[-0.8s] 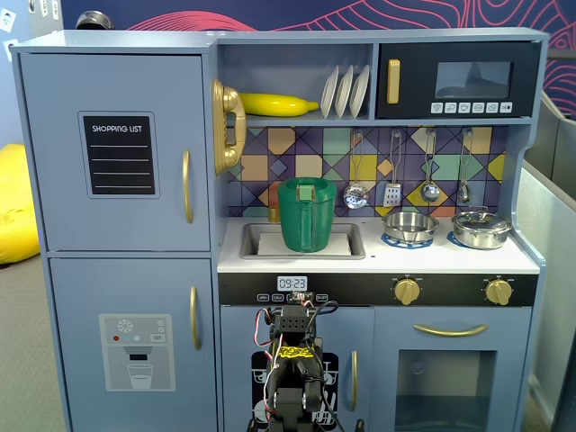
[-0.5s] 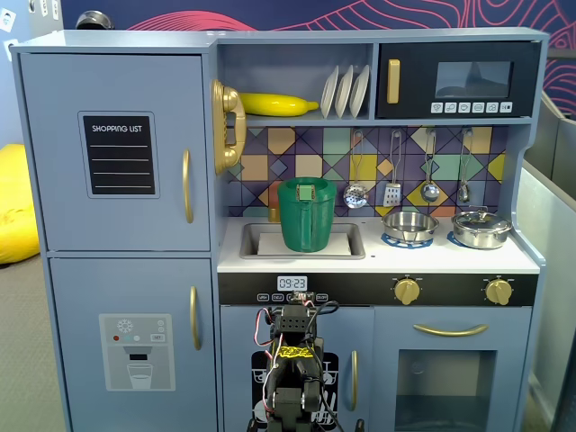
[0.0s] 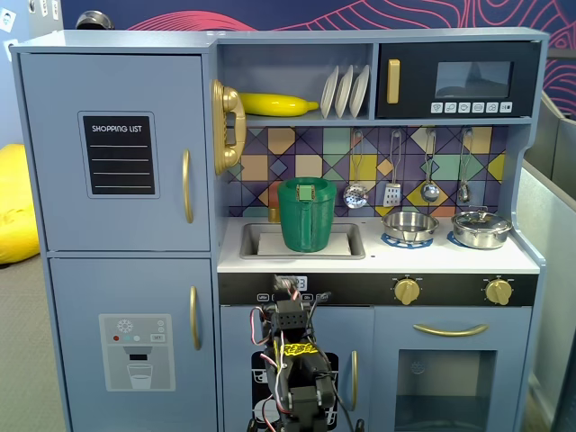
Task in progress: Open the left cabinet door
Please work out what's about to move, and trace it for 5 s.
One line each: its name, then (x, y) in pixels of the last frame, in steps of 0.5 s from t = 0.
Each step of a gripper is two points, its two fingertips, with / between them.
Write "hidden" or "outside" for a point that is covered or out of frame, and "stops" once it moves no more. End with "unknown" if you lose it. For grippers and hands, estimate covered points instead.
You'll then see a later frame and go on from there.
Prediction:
blue cabinet door with shopping list: (120, 153) (120, 153) (120, 153) (120, 153) (120, 153) (118, 156) (110, 161) (108, 162) (98, 166) (83, 170) (80, 171)
gripper: (291, 367)/(290, 367) (252, 264)/(245, 265) (241, 218)/(222, 220) (216, 203)/(198, 207) (203, 196)/(183, 202) (170, 195)/(152, 204) (172, 206)/(157, 217) (223, 204)/(208, 209) (183, 204)/(171, 212) (161, 214)/(153, 220) (275, 293)/(274, 293)

